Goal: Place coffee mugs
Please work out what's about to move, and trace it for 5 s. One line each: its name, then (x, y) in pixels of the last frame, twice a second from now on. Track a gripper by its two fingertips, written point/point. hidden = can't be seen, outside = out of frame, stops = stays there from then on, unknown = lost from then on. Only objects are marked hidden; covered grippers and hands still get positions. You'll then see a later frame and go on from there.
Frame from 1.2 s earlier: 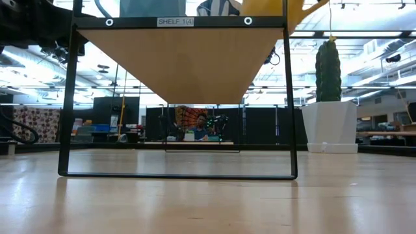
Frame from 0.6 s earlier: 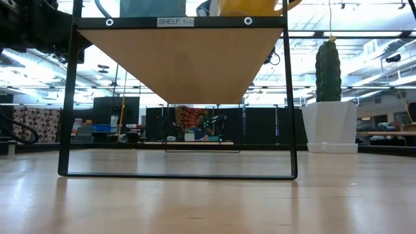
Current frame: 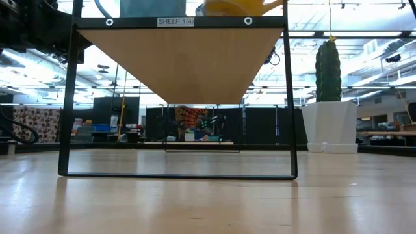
yellow mug: (235, 4) (228, 3) (233, 4) (229, 5) (223, 5) stops
robot's left gripper: (106, 34)/(99, 27) (106, 34)/(99, 27) (106, 34)/(99, 27) (106, 34)/(99, 27) (105, 33)/(97, 26) (106, 29)/(98, 21) (103, 14)/(94, 6) (119, 36)/(114, 29) (117, 45)/(114, 38) (109, 43)/(105, 35) (108, 46)/(103, 36)
robot's right gripper: outside outside/(282, 5) (290, 10)/(287, 15) (283, 4)/(279, 15) outside/(285, 15) outside/(296, 6) (307, 10)/(298, 28) (299, 38)/(291, 52) (292, 57)/(287, 68) (295, 61)/(291, 72) (295, 58)/(292, 70)

